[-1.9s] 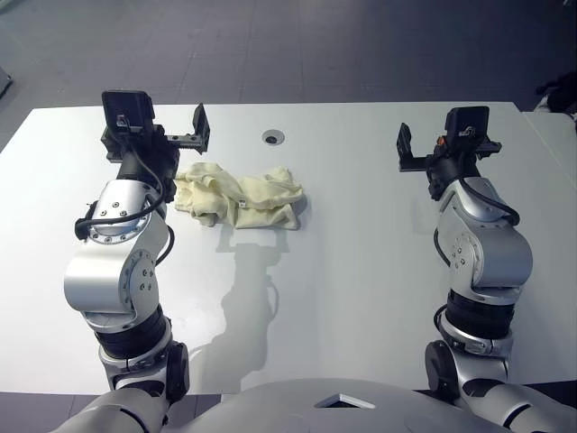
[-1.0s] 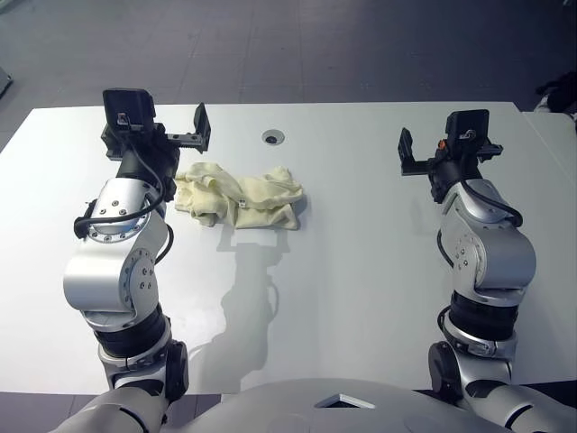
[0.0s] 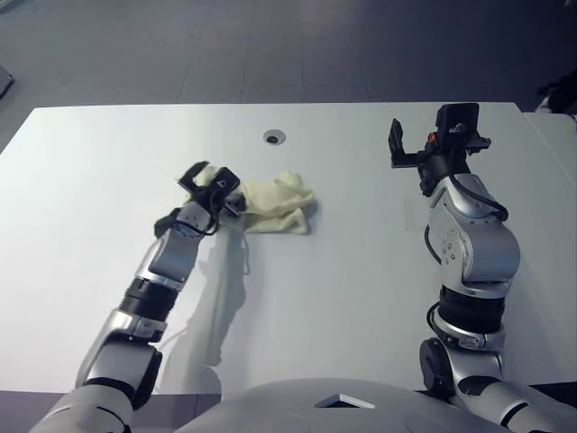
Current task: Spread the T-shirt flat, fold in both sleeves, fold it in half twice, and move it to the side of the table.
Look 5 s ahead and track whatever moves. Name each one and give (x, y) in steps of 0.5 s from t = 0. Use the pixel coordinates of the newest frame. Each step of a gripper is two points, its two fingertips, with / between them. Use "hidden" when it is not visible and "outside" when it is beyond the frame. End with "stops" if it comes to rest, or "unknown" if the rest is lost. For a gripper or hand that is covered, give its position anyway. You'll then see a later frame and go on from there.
pale yellow T-shirt: (252, 202) (279, 223) (296, 236) (296, 236) (296, 236) (296, 236) (296, 236) (296, 236) (297, 219) (299, 179) (301, 139)
left gripper: (207, 162)/(244, 193) (207, 164)/(261, 184) (209, 146)/(268, 167) (210, 116)/(264, 148) (206, 116)/(261, 148) (207, 122)/(261, 154) (217, 137)/(259, 173) (241, 175)/(256, 210) (254, 178)/(253, 207) (250, 126)/(250, 146) (246, 75)/(246, 85)
right gripper: (394, 118)/(468, 114) (380, 123)/(446, 107) (353, 175)/(394, 141) (326, 253)/(335, 203) (333, 257)/(335, 220) (338, 252)/(337, 236) (340, 243)/(339, 237) (342, 223)/(340, 217) (344, 189)/(342, 183) (347, 134)/(346, 129) (351, 79)/(350, 74)

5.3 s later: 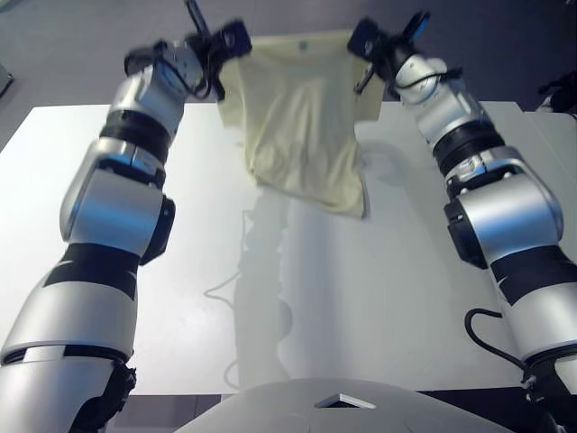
pale yellow T-shirt: (302, 115) (305, 43) (302, 139) (299, 186) (297, 233) (297, 241) stops
left gripper: (243, 44)/(244, 49) outside (245, 143)/(245, 147) (248, 232)/(247, 237) (252, 303)/(250, 312) (253, 286)/(254, 314) (244, 245)/(262, 286) (241, 250)/(257, 295) (241, 256)/(256, 303) (242, 262)/(257, 310) (244, 263)/(260, 311)
right gripper: (352, 46)/(352, 41) outside (340, 124)/(342, 116) (350, 226)/(350, 219) (362, 303)/(360, 293) (382, 275)/(382, 253) (400, 252)/(415, 236) (387, 256)/(405, 245) (391, 255)/(403, 248) (399, 253)/(403, 249) (385, 231)/(389, 227)

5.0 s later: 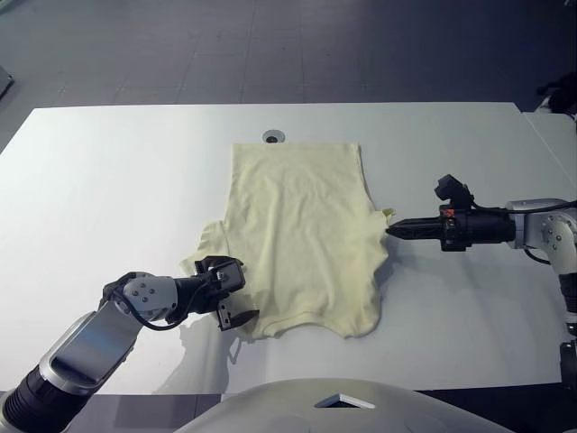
left gripper: (244, 263)/(260, 311) (247, 263)/(261, 312) (248, 263)/(261, 311) (248, 260)/(262, 309) (250, 260)/(263, 310) (252, 261)/(265, 309) (252, 261)/(266, 309) (251, 263)/(266, 310) (249, 266)/(266, 313) (235, 253)/(256, 299) (199, 237)/(229, 271)
right gripper: (385, 231)/(389, 227) (357, 229)/(362, 225) (353, 227)/(365, 221) (339, 238)/(359, 225) (338, 246)/(358, 236) (341, 249)/(356, 242) (348, 247)/(357, 243) (354, 247)/(360, 244) (358, 250)/(364, 247) (349, 253)/(358, 244) (361, 258)/(380, 230)

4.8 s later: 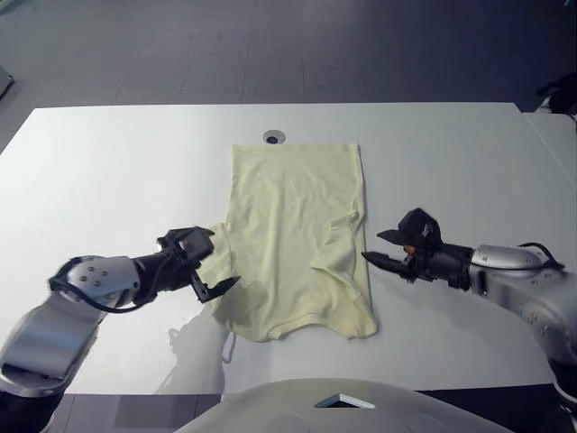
left gripper: (215, 233)/(241, 276) (173, 244)/(211, 264) (188, 268)/(215, 274) (192, 264)/(204, 264) (192, 251)/(202, 252) (192, 237)/(200, 239) (212, 232)/(218, 233) (254, 225)/(262, 227) (246, 214)/(262, 228) (201, 233)/(219, 274) (232, 277)/(224, 326)
right gripper: (362, 253)/(377, 235) (360, 265)/(385, 224) (371, 204)/(412, 165) (373, 202)/(414, 164) (378, 204)/(422, 169) (383, 205)/(430, 173) (385, 205)/(433, 175) (373, 205)/(417, 172) (365, 231)/(395, 189) (371, 285)/(377, 234) (355, 316)/(346, 269)

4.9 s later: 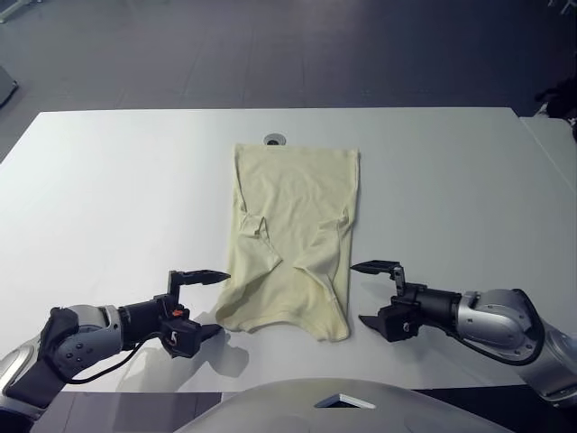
pale yellow T-shirt: (289, 242) (289, 244) (290, 244) (295, 249) (300, 256) (306, 272) (312, 289) (310, 274) (309, 254) (308, 237) (306, 220)
left gripper: (231, 275)/(224, 327) (237, 284)/(228, 324) (238, 306)/(232, 323) (250, 323)/(246, 334) (261, 341)/(257, 347) (262, 361)/(258, 366) (262, 382)/(260, 386) (259, 319)/(261, 327) (261, 253)/(264, 260) (261, 203)/(265, 209) (261, 165)/(265, 171)
right gripper: (358, 316)/(350, 267) (342, 319)/(333, 277) (342, 318)/(336, 295) (357, 318)/(353, 305) (373, 324)/(370, 319) (390, 350)/(386, 345) (407, 377)/(402, 371) (394, 315)/(390, 306) (368, 257)/(368, 250) (354, 216)/(357, 210) (353, 189)/(355, 183)

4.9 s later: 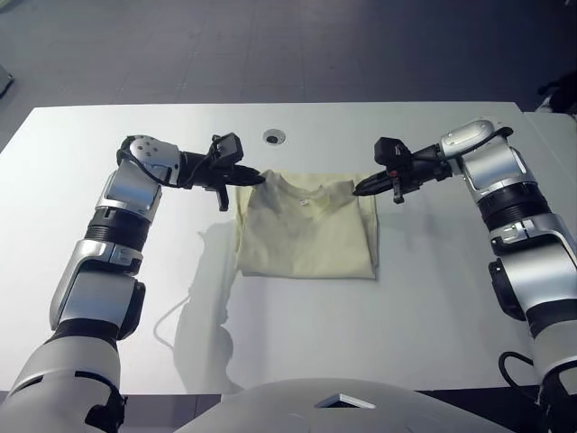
pale yellow T-shirt: (307, 226) (304, 204) (302, 194) (302, 197) (302, 197) (303, 203) (293, 221) (292, 222) (294, 227) (292, 233) (291, 235)
left gripper: (261, 174)/(266, 180) (260, 141)/(263, 146) (266, 139)/(268, 145) (253, 128)/(265, 132) (242, 133)/(263, 158) (240, 169)/(256, 214) (240, 117)/(252, 169) (269, 160)/(286, 211) (270, 223)/(273, 273) (252, 213)/(260, 274) (241, 253)/(250, 310)
right gripper: (352, 194)/(355, 188) (353, 174)/(356, 169) (347, 168)/(350, 164) (348, 157)/(357, 148) (322, 158)/(338, 137) (328, 203)/(334, 161) (296, 258)/(291, 203) (335, 203)/(347, 153) (348, 238)/(352, 193) (347, 222)/(364, 165) (351, 257)/(370, 200)

